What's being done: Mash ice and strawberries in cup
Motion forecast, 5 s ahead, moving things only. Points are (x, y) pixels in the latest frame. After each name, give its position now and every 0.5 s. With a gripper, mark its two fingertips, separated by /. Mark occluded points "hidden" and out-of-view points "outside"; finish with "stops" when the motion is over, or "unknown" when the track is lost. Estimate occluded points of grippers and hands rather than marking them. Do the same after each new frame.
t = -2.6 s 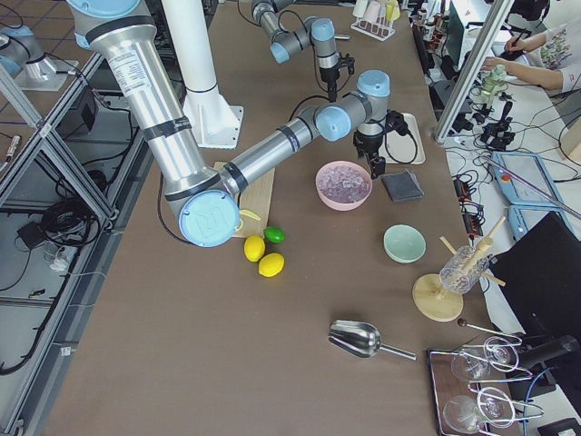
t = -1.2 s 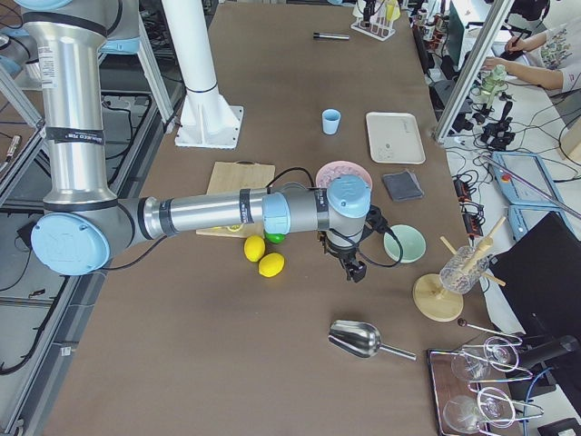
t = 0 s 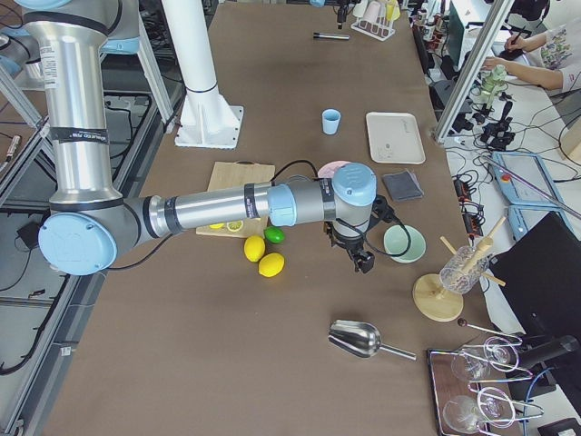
metal muddler with black tip: (331, 36) (331, 36) (331, 36) (331, 36) (331, 36) (331, 36) (332, 35) (336, 32) (341, 29) (351, 29) (366, 29)
robot's left gripper: (340, 23)/(336, 29) (339, 24)/(335, 31) (337, 26)/(334, 34) (335, 29)/(332, 37) (333, 29)/(330, 37) (333, 32)/(330, 38) (332, 33)/(330, 39) (331, 37)/(330, 40) (334, 35)/(333, 38) (357, 19)/(357, 22) outside

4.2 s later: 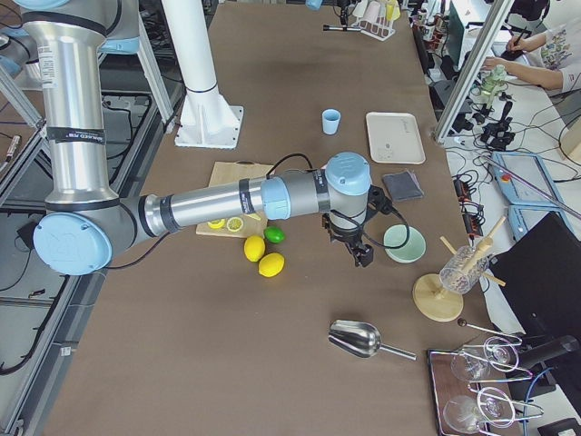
metal muddler with black tip: (342, 28) (358, 29) (373, 30) (380, 33) (367, 45) (353, 56) (343, 67) (342, 75) (341, 83) (341, 87) (341, 91)
robot's left gripper: (341, 30)/(340, 32) (374, 9)/(375, 11) (394, 9)/(395, 10) (381, 38)/(383, 39) (370, 51)/(371, 51) (352, 50)/(353, 52) (342, 63)/(343, 65) (340, 70)/(341, 73) (343, 78)/(344, 80) (343, 80)/(344, 82) (342, 86)/(343, 89)

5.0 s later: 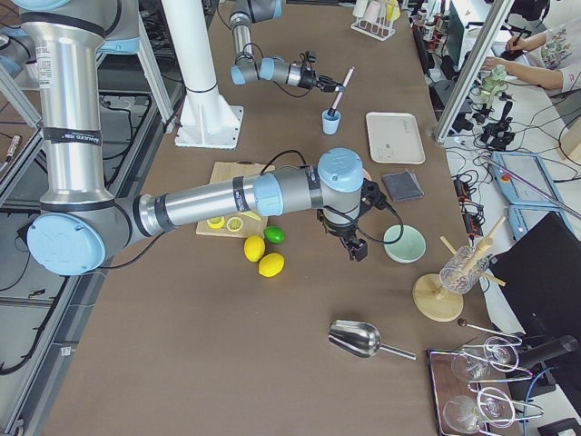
metal muddler with black tip: (341, 92) (341, 90) (341, 89) (341, 91) (341, 93) (349, 84) (369, 54) (358, 38) (348, 39) (338, 41) (339, 44)
robot's left gripper: (342, 87)/(343, 89) (340, 90)/(341, 92) (343, 81)/(344, 83) (343, 88)/(344, 90) (342, 90)/(343, 93) (351, 64)/(351, 65) (370, 51)/(371, 53) (361, 38)/(362, 40) (340, 38)/(339, 40) (337, 41)/(336, 44) (345, 30)/(345, 37)

